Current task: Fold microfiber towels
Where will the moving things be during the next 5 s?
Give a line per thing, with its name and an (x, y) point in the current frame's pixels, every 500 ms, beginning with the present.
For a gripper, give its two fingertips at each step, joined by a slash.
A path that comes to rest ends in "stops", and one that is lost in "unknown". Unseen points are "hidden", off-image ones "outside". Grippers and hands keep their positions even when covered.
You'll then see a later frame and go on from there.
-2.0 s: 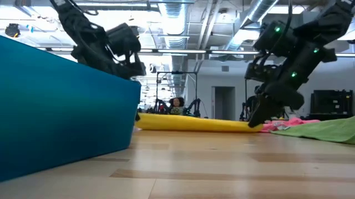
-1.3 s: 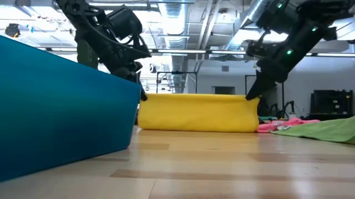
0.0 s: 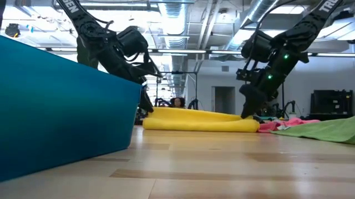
robot's left gripper: (152, 108)/(152, 111) (160, 87)/(162, 89) (168, 108)/(169, 108) (162, 125)/(163, 126) (169, 105)/(170, 105) (165, 127)/(165, 127) (166, 100)/(167, 100) (198, 105)/(198, 105) (208, 133)/(208, 133) (205, 105)/(205, 105) (194, 129)/(194, 129)
robot's right gripper: (243, 118)/(244, 117) (238, 104)/(243, 104) (238, 114)/(241, 114) (243, 131)/(246, 131) (230, 107)/(233, 108) (229, 132)/(231, 132) (226, 107)/(227, 107) (227, 112)/(229, 112) (228, 112)/(230, 112) (234, 111)/(237, 109) (238, 116)/(241, 114)

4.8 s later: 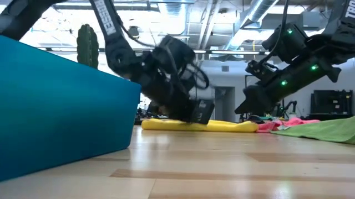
yellow microfiber towel: (199, 126) (199, 126) (185, 126) (171, 126) (168, 126) (169, 127) (169, 127) (169, 127) stops
robot's left gripper: (197, 121)/(197, 121) (189, 137)/(189, 137) (167, 136)/(167, 136) (164, 100)/(164, 100) (163, 117)/(163, 117) (160, 124)/(160, 124) (164, 101)/(164, 101) (161, 126)/(161, 126) (163, 131)/(163, 131) (163, 132)/(163, 132) (173, 128)/(173, 128)
robot's right gripper: (236, 112)/(238, 111) (239, 117)/(241, 115) (238, 116)/(240, 114) (222, 97)/(223, 96) (206, 114)/(209, 113) (205, 113)/(208, 112) (211, 91)/(214, 92) (205, 106)/(207, 105) (213, 119)/(214, 116) (218, 132)/(219, 127) (222, 134)/(222, 132)

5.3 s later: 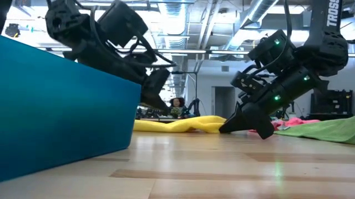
yellow microfiber towel: (172, 125) (175, 122) (174, 120) (171, 115) (171, 115) (166, 113) (165, 111) (160, 114) (156, 118) (151, 121) (151, 121)
robot's left gripper: (164, 109)/(164, 109) (169, 124)/(169, 124) (175, 125)/(175, 125) (166, 116)/(166, 116) (176, 133)/(176, 133) (178, 118)/(178, 118) (140, 99)/(140, 99) (111, 117)/(111, 117) (111, 118)/(111, 118) (114, 111)/(114, 111) (123, 65)/(123, 65)
robot's right gripper: (221, 132)/(221, 131) (223, 113)/(223, 113) (213, 107)/(213, 106) (202, 95)/(202, 95) (202, 95)/(202, 95) (190, 81)/(190, 81) (185, 73)/(185, 73) (164, 86)/(164, 85) (151, 98)/(152, 97) (146, 90)/(150, 86) (150, 97)/(157, 95)

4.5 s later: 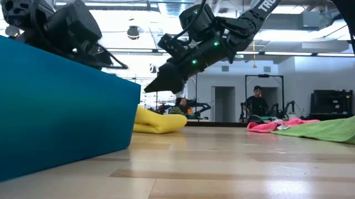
robot's left gripper: (114, 111)/(114, 111) (123, 65)/(123, 65) (151, 92)/(151, 92) (138, 114)/(138, 114) (120, 124)/(120, 124) (133, 85)/(133, 85) (152, 111)/(152, 111) (145, 128)/(145, 128) stops
robot's right gripper: (146, 90)/(150, 86) (150, 97)/(157, 95) (157, 96)/(165, 96) (156, 95)/(163, 95) (155, 123)/(162, 121) (150, 95)/(156, 95) (148, 111)/(154, 110) (154, 123)/(158, 122) (149, 125)/(153, 124) (164, 105)/(168, 105) (172, 102)/(176, 103)

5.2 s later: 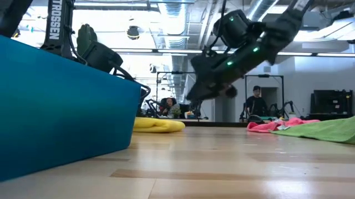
yellow microfiber towel: (150, 125) (151, 125) (150, 125) (148, 123) (133, 109) (98, 76) (64, 44) (31, 35) (25, 40) (36, 46) (39, 62)
robot's left gripper: (147, 126)/(147, 126) (152, 128)/(152, 128) (151, 128)/(151, 128) (151, 123)/(151, 123) (124, 86)/(124, 86) (90, 72)/(90, 72) (89, 65)/(89, 65) stops
robot's right gripper: (185, 97)/(191, 100) (180, 109)/(196, 123) (156, 114)/(172, 130) (161, 123)/(167, 128) (152, 103)/(153, 105) (109, 23)/(110, 27) outside outside (17, 15)/(26, 26) (24, 28)/(57, 59) (64, 24)/(104, 54)

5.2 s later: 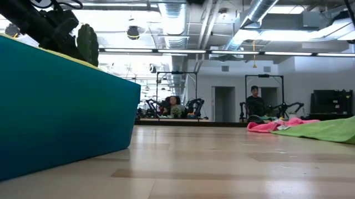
robot's left gripper: (88, 66)/(88, 66) (88, 66)/(88, 66) (88, 66)/(88, 66) (107, 52)/(107, 52) (145, 55)/(146, 50) (179, 54)/(180, 48) (176, 56)/(176, 48) (176, 54)/(174, 45) (196, 52)/(196, 43) (211, 71)/(210, 59) (211, 73)/(210, 62)
robot's right gripper: outside/(99, 4) outside/(16, 65) outside/(5, 47) (181, 9)/(189, 10) (250, 54)/(255, 52) (278, 107)/(281, 102) (260, 136)/(262, 128) (241, 105)/(242, 105) (272, 94)/(279, 91) (280, 118)/(285, 114) (281, 134)/(279, 128)

